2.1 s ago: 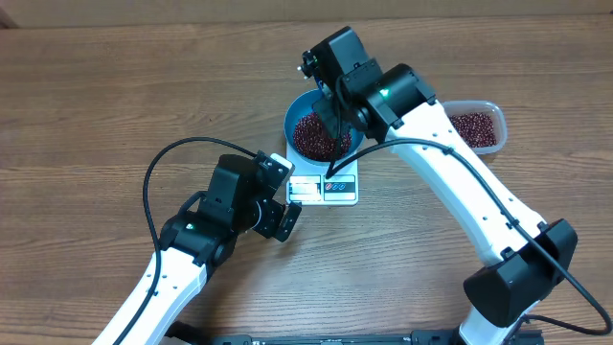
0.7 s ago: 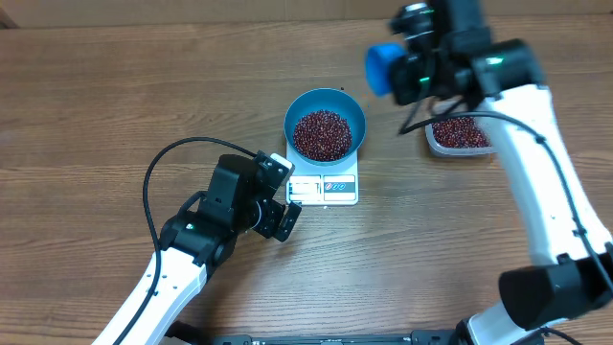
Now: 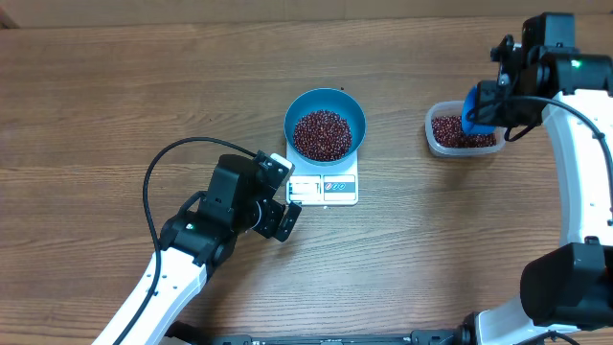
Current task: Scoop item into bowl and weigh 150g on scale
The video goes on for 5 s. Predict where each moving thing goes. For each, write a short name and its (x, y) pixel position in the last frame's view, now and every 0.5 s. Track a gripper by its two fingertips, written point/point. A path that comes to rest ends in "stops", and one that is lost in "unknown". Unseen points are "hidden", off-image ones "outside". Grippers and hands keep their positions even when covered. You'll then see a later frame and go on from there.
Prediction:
blue measuring scoop: (482, 111) (479, 127) (467, 127) (460, 126) (457, 125) (467, 126) (476, 127) (475, 118) (448, 106) (401, 104) (375, 104)
robot's right gripper: (482, 115)/(482, 115) (477, 129)/(477, 129) (465, 136)/(465, 136) (455, 145)/(455, 145) (445, 146)/(445, 146) (468, 138)/(468, 138) (473, 136)/(473, 136) (481, 124)/(481, 124) (449, 117)/(449, 117) (402, 115)/(402, 115) (369, 115)/(369, 115)

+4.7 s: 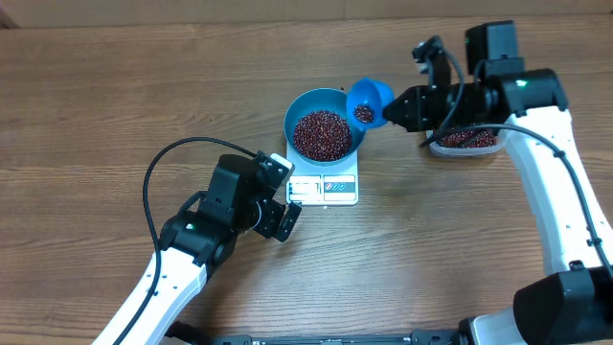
blue measuring scoop: (380, 105) (372, 102) (363, 99) (355, 97) (351, 98) stops
robot's right gripper: (385, 114)/(385, 114) (361, 116)/(361, 116) (355, 111)/(355, 111) (356, 110)/(356, 110) (357, 112)/(357, 112) (354, 111)/(354, 111) stops

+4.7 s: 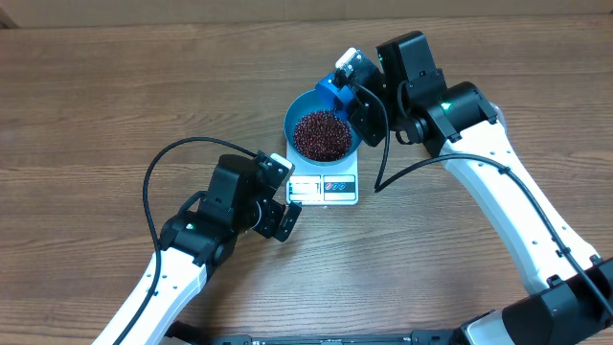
blue measuring scoop: (344, 99) (350, 96) (356, 94) (397, 87) (437, 80) (448, 82) (458, 84) (469, 98) (482, 115) (483, 122) hidden
robot's right gripper: (351, 110)/(351, 110) (353, 110)/(353, 110) (360, 107)/(360, 107) (371, 100)/(371, 100) (444, 90)/(444, 90) (462, 91)/(462, 91) (463, 91)/(463, 91) (468, 101)/(468, 101) (488, 119)/(488, 119) (478, 118)/(478, 118) (475, 115)/(475, 115)

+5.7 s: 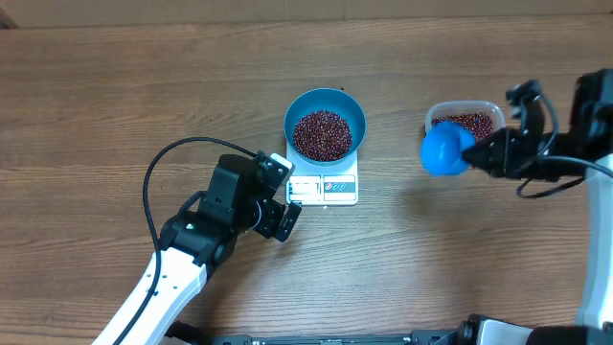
blue measuring scoop: (457, 150) (433, 188) (427, 189) (421, 191) stops
robot's right gripper: (464, 158)/(464, 158) (440, 190)/(440, 190) (435, 191)/(445, 196) (445, 191)/(466, 203) (504, 154)/(534, 178) (509, 124)/(551, 139) (511, 137)/(568, 151) (505, 117)/(566, 122) (452, 150)/(509, 142) (438, 187)/(490, 181) (430, 195)/(479, 189)

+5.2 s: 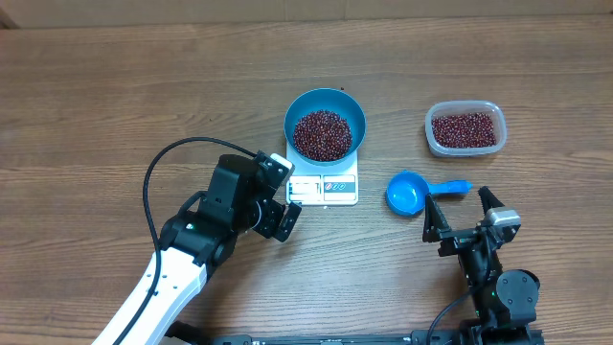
robot's left gripper: (259, 183)/(299, 207) (259, 183)/(299, 207) (259, 183)/(299, 207) (251, 174)/(293, 198) (187, 132)/(241, 148) (149, 172)/(208, 177) (159, 194)/(213, 198) (163, 199)/(216, 203) stops

